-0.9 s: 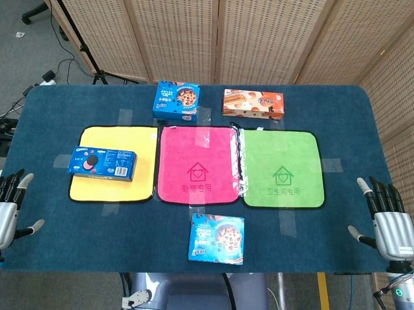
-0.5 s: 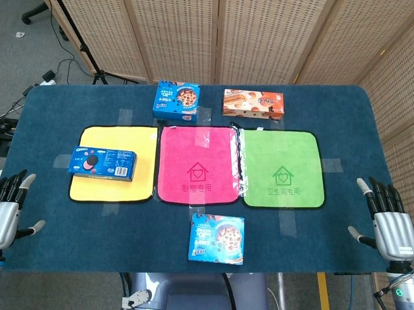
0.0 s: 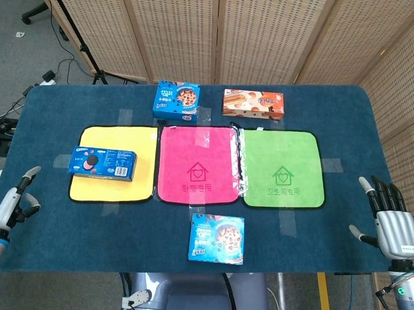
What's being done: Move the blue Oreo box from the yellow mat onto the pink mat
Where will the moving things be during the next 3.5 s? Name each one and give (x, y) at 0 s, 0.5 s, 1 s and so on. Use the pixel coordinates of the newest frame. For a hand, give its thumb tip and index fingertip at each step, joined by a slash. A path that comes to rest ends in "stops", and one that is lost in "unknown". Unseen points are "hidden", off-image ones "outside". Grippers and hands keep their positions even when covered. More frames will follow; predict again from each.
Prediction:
blue Oreo box: (102, 163) (102, 163) (103, 163) (125, 164) (164, 167) (191, 170) (202, 172) (202, 172)
left robot hand: (27, 195)/(39, 168) (27, 170)/(38, 149) (52, 166)/(61, 147) (82, 166)/(92, 147) (122, 168)/(133, 148) (145, 163)/(151, 141) (129, 164)/(122, 132) (94, 174)/(77, 128)
right robot hand: (351, 227)/(362, 178) (350, 226)/(360, 177) (352, 225)/(363, 177) (353, 225)/(364, 176) (354, 224)/(366, 176) (357, 223)/(371, 175) stops

